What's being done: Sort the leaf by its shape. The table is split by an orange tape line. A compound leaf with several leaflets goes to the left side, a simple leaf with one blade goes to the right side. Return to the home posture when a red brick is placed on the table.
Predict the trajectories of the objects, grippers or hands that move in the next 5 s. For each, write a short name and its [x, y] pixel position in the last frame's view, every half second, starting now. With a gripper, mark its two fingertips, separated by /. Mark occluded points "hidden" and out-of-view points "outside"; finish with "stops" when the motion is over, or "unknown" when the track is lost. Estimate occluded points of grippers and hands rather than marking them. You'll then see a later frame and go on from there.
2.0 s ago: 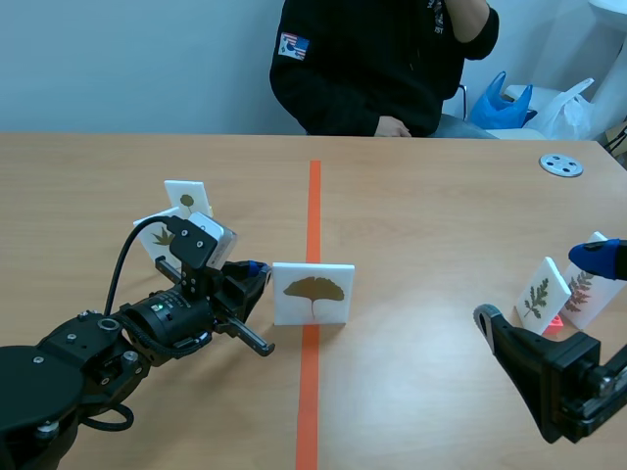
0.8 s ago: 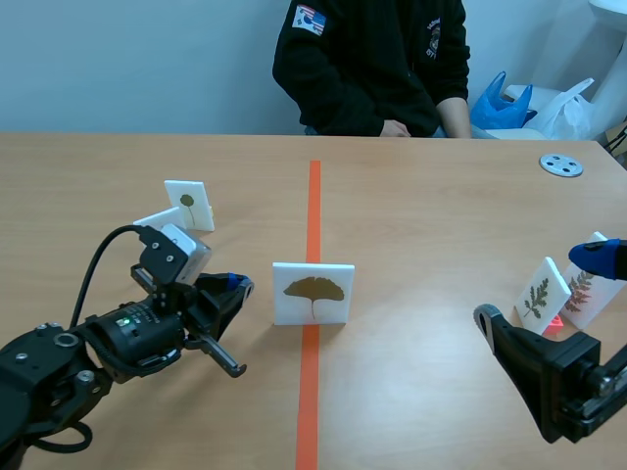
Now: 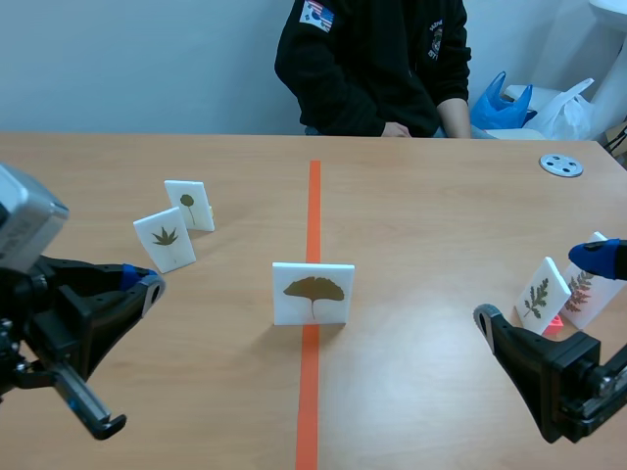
robot's left gripper: [159, 284]/[159, 284] [15, 256]/[15, 256] outside outside/[51, 291] outside/[94, 329] [66, 285]/[147, 341] [164, 295]/[227, 347] [207, 291]/[259, 345] [258, 283]/[306, 335] [299, 267]/[346, 319] [312, 281]/[332, 302]

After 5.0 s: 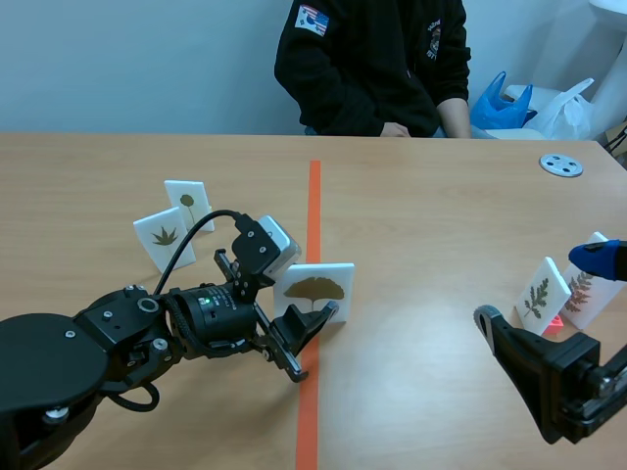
white card with ginkgo leaf: [313, 293] [314, 299] [283, 285] [192, 225] [115, 223] [76, 245] [65, 275] [75, 288] stops
robot's left gripper: [312, 281]/[332, 302] [321, 290]/[322, 291] [305, 269]/[305, 270] [204, 206]/[205, 207] [100, 187]/[101, 187] [76, 231]/[77, 231] [66, 262]/[67, 262] [40, 278]/[90, 271] [21, 216]/[103, 211] [91, 202]/[173, 234] [132, 302]/[208, 344]
robot's right gripper: [488, 310]/[576, 258] [488, 310]/[576, 258] [488, 310]/[576, 258] [488, 310]/[576, 258] [488, 309]/[576, 257] [487, 293]/[576, 242] stops

